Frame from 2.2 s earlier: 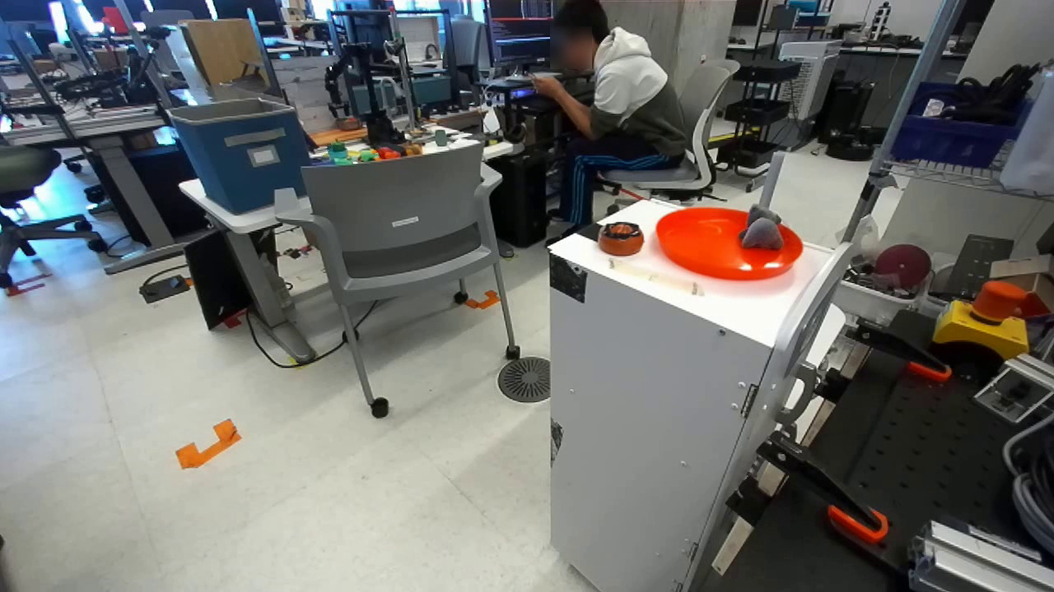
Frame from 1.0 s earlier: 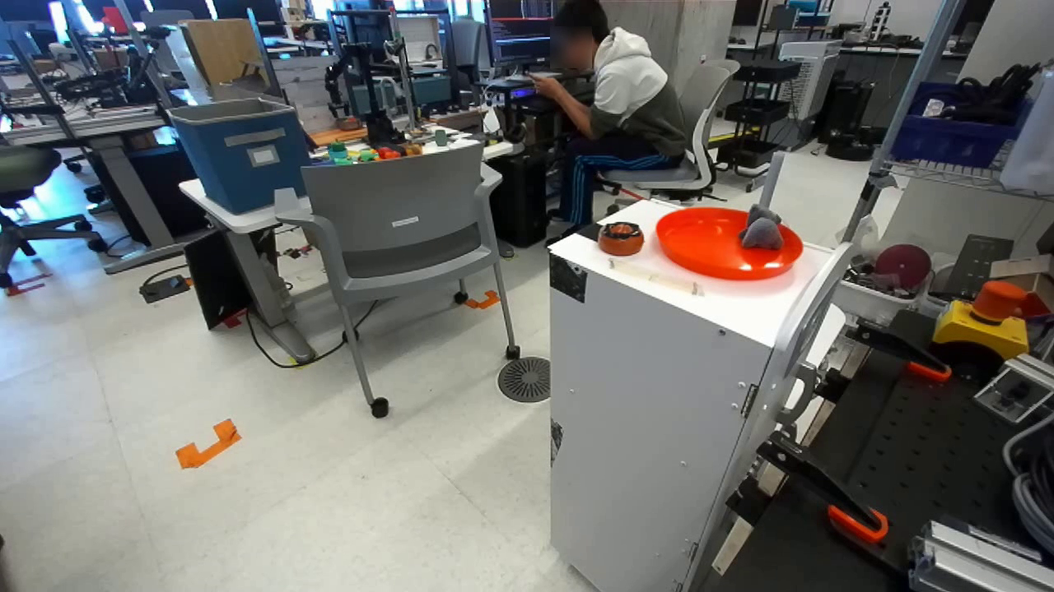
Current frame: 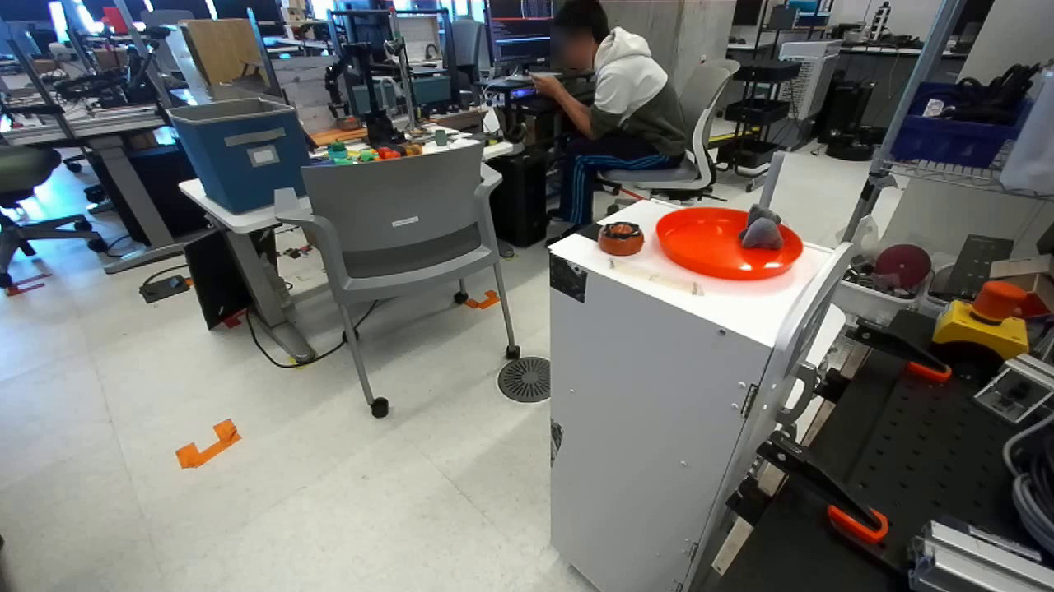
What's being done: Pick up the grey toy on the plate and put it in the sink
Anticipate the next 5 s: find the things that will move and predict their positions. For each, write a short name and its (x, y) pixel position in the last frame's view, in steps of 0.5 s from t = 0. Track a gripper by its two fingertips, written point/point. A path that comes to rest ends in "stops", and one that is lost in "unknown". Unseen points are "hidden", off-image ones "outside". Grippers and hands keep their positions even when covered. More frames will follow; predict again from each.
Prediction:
gripper: outside outside outside outside outside outside (838, 8)/outside (826, 31)/(772, 27) (820, 50)/(766, 52) (808, 78)/(754, 84) (805, 77)/(751, 83)

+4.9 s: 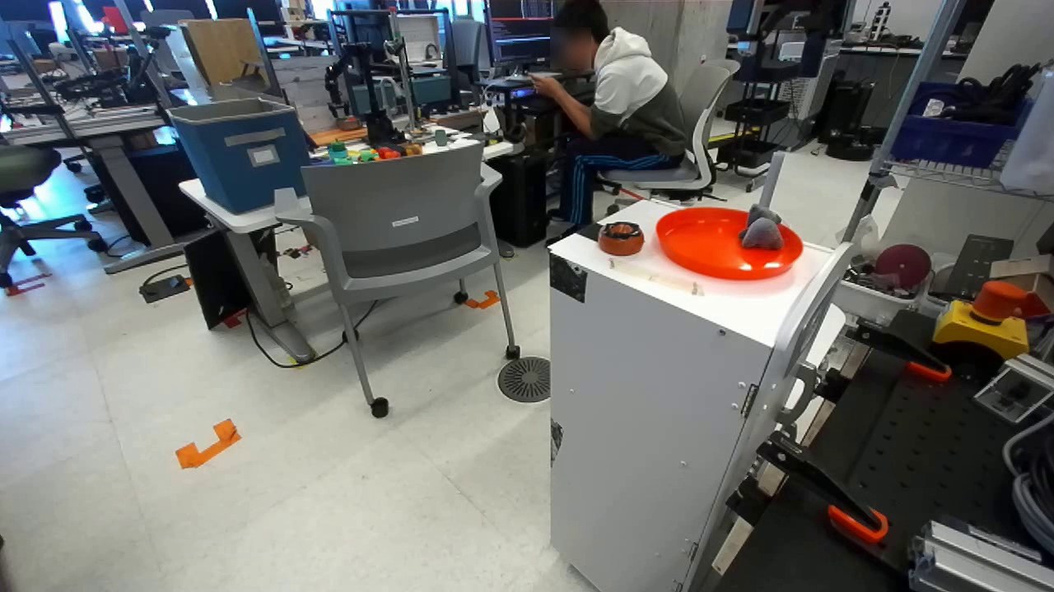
gripper: (806, 77)/(751, 83) (785, 68)/(728, 72) (777, 69)/(720, 77) (775, 91)/(723, 108) (763, 109)/(716, 128) (760, 111)/(715, 130) (768, 120)/(724, 135) (779, 119)/(736, 133) stops

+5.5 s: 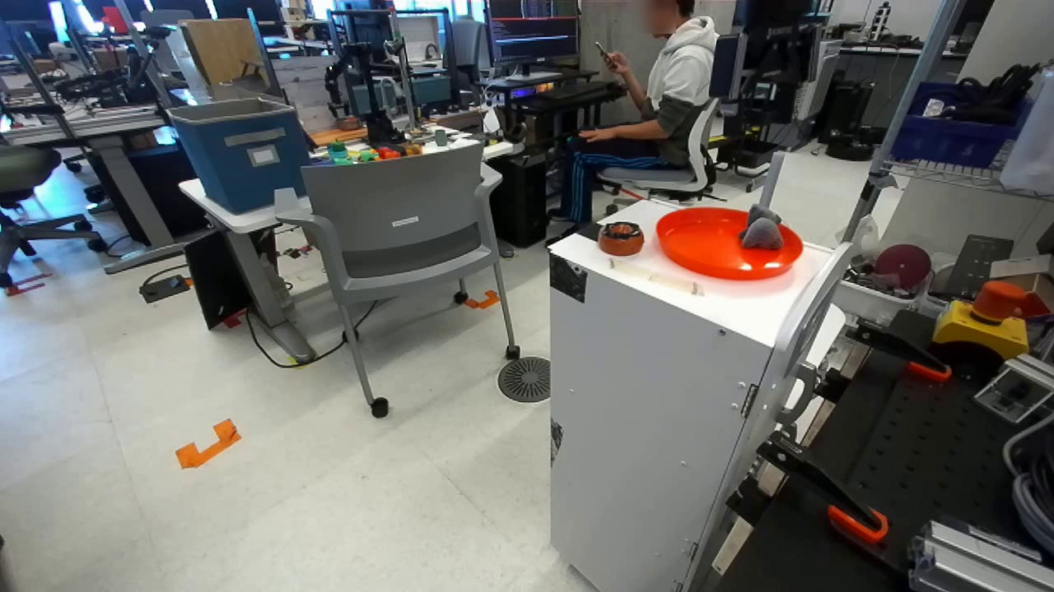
gripper: (781, 124)/(735, 137) (774, 126)/(725, 139) (765, 132)/(714, 145) (760, 150)/(708, 168) (764, 153)/(713, 174) (764, 161)/(714, 184) (764, 163)/(714, 185) (762, 167)/(712, 188) (765, 174)/(716, 195) stops

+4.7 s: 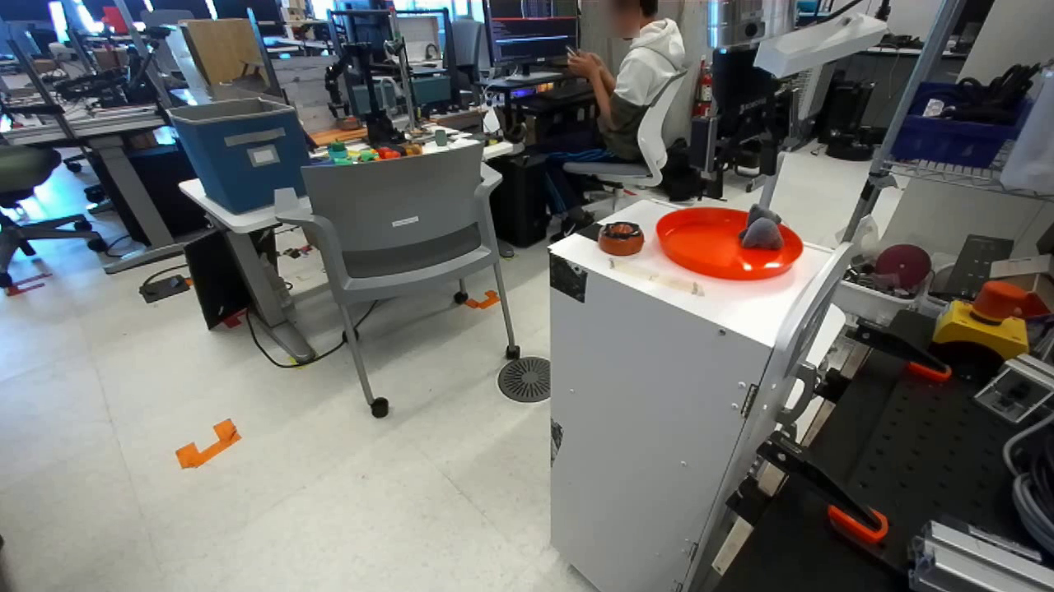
gripper: (765, 175)/(717, 196) (765, 176)/(717, 198) (765, 177)/(717, 198) (758, 184)/(706, 200) (754, 185)/(699, 197) (760, 183)/(706, 195) (765, 181)/(712, 197) (767, 180)/(715, 197) (767, 182)/(716, 200) (766, 195)/(716, 214) (764, 201)/(715, 220)

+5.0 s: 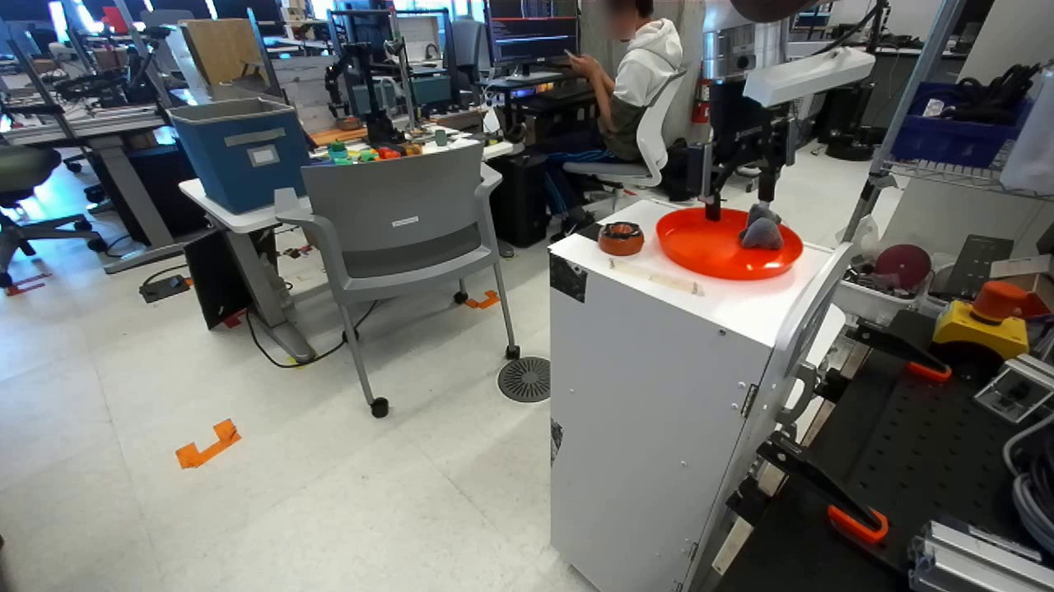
gripper: (764, 201)/(715, 220) (751, 213)/(727, 222) (739, 218)/(739, 218) (747, 214)/(730, 221) (758, 201)/(714, 218) (752, 200)/(703, 218) stops

